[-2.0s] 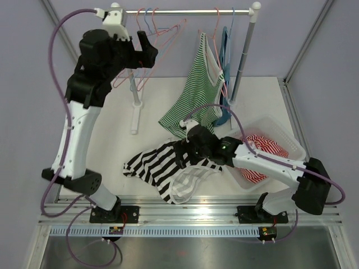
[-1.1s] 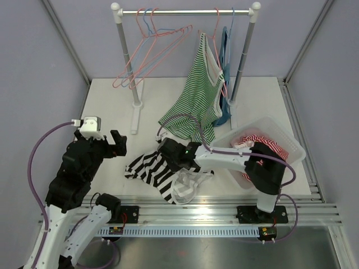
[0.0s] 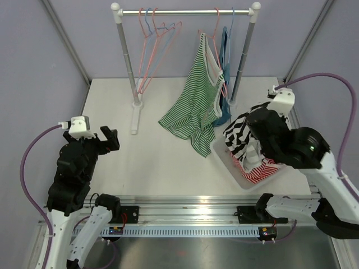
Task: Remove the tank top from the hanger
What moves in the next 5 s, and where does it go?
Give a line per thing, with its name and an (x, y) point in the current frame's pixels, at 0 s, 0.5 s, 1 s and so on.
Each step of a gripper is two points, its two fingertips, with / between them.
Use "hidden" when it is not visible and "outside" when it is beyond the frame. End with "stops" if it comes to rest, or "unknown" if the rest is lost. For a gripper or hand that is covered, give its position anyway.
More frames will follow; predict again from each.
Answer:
black-and-white striped tank top: (251, 136) (248, 151) (249, 154) stops
green-and-white striped tank top: (196, 102) (196, 102) (196, 102) (196, 102) (196, 102) (196, 102) (196, 102) (199, 106) (202, 112) (205, 125) (202, 142)
pink wire hanger: (215, 56) (215, 56) (215, 56) (215, 56) (215, 56) (215, 56) (214, 55) (214, 65) (215, 80) (219, 97) (216, 105)
robot's left gripper: (93, 133)/(116, 130) (94, 133)/(117, 130) (105, 126)/(126, 126) (131, 103)/(150, 105) (129, 114)/(151, 117) (121, 134)/(143, 139) (123, 137)/(144, 143) (123, 138)/(144, 144) (113, 121)/(135, 125) (141, 85)/(163, 93) (169, 81)/(187, 91)
robot's right gripper: (260, 122)/(260, 122) (252, 150)/(252, 150) (247, 133)/(267, 139) (250, 119)/(270, 123) (224, 82)/(235, 82) (217, 60)/(226, 58) (215, 62)/(215, 62) (212, 55)/(212, 55) (214, 75)/(214, 75) (226, 106)/(226, 106) (223, 115)/(223, 115)

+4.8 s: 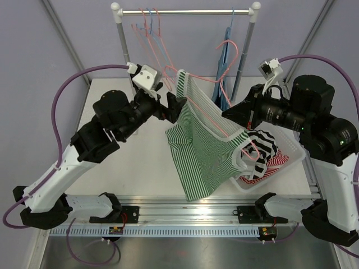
green-and-white striped tank top: (205, 143) (200, 142) (189, 143) (181, 152) (187, 171) (184, 172) stops
pink wire hanger: (218, 102) (214, 110) (206, 114) (191, 101) (201, 65) (214, 68) (203, 52) (198, 43) (184, 48) (176, 52) (176, 53)
robot's left gripper: (163, 84)/(185, 97) (178, 86)/(180, 87) (133, 86)/(133, 86) (145, 116)/(145, 116) (164, 149)/(164, 149) (142, 142)/(156, 143) (120, 142)/(141, 146) (122, 149)/(143, 153) (122, 148)/(143, 152) (123, 149)/(144, 152) (141, 150)/(161, 153)
robot's right gripper: (224, 113)/(224, 113) (228, 119)/(228, 119) (211, 130)/(211, 130) (202, 123)/(202, 123) (206, 91)/(206, 91) (222, 88)/(222, 88) (201, 57)/(201, 57) (199, 50)/(199, 50) (180, 56)/(180, 56) (170, 60)/(173, 59) (177, 57)/(200, 49)

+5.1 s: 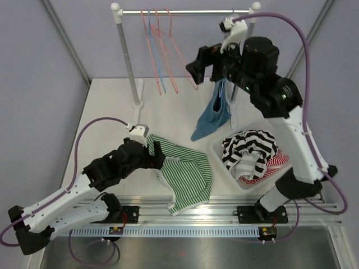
green-and-white striped tank top: (182, 171) (182, 172) (185, 172) (187, 170) (230, 156) (261, 153) (262, 155) stops
robot's left gripper: (145, 153)/(164, 156) (159, 158)/(178, 163) (179, 168)/(185, 170) (187, 164)/(187, 164) (228, 147)/(228, 147) (267, 138)/(267, 138) (261, 157)/(261, 157) (253, 139)/(265, 154) (198, 114)/(219, 122) (135, 132)/(158, 136) (121, 145)/(143, 150)
robot's right gripper: (187, 67)/(209, 58) (206, 137)/(224, 130) (229, 136)/(245, 124) (240, 132)/(259, 124) (269, 120)/(292, 116) (290, 128)/(311, 124) (266, 133)/(287, 128) (275, 130)/(297, 126) (258, 107)/(284, 104) (216, 69)/(239, 67) (220, 52)/(231, 52)

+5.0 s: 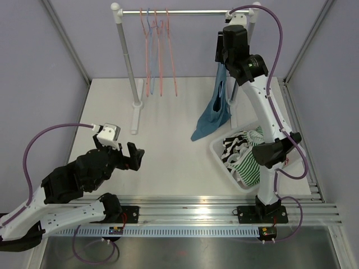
blue tank top: (218, 99) (217, 98) (210, 83) (198, 97) (195, 131) (202, 143) (197, 147) (185, 159) (187, 174) (183, 177) (183, 177)
blue wire hanger: (227, 55) (226, 54) (216, 49) (204, 67) (207, 104) (215, 118) (213, 132) (200, 133) (197, 102) (218, 75) (209, 59)
robot's left gripper: (122, 145)/(143, 150) (123, 145)/(145, 151) (122, 145)/(143, 151) (118, 138)/(140, 142) (132, 105)/(157, 112) (170, 102)/(179, 106) (152, 102)/(152, 102) (133, 121)/(133, 121) (160, 154)/(160, 154) (135, 148)/(153, 151) (121, 149)/(141, 154)
robot's right gripper: (221, 52)/(231, 52) (227, 51)/(227, 51) (218, 41)/(218, 41) (201, 61)/(201, 61) (207, 101)/(207, 101) (218, 121)/(218, 121) (215, 133)/(215, 133) (214, 145)/(214, 145) (198, 104)/(198, 104) (224, 81)/(224, 81) (211, 49)/(211, 49)

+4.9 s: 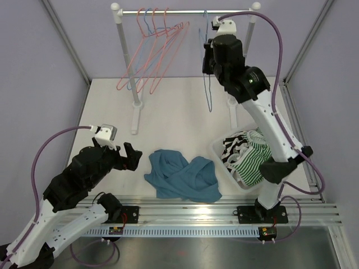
blue tank top: (183, 177) (183, 177) (183, 177) (183, 177) (193, 177) (194, 167) (223, 148) (256, 149) (256, 156) (254, 155) (252, 154)
blue wire hanger: (206, 61) (215, 52) (213, 52) stops
robot's left gripper: (121, 147)/(141, 152) (121, 149)/(141, 153) (124, 149)/(144, 153) (159, 162)/(177, 168) (186, 178)/(187, 178) (188, 168)/(188, 168) (223, 135)/(223, 135) (260, 152)/(261, 152) (257, 161)/(257, 162) (248, 140)/(262, 154) (174, 109)/(197, 116)
robot's right gripper: (207, 59)/(207, 59) (215, 49)/(215, 49) (207, 54)/(222, 53) (223, 91)/(245, 87) (232, 138)/(248, 129) (251, 135)/(271, 130) (283, 133)/(308, 133) (288, 142)/(312, 140) (279, 146)/(302, 142) (283, 144)/(307, 143) (257, 136)/(281, 136)

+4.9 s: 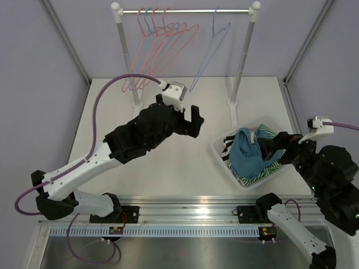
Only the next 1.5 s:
robot's left gripper: (180, 111)/(202, 119) (103, 124)/(126, 120) (82, 147)/(107, 143) (77, 150)/(103, 146)
robot's right gripper: (259, 137)/(282, 136) (262, 133)/(287, 135) (271, 139)/(297, 142) (269, 140)/(295, 142)

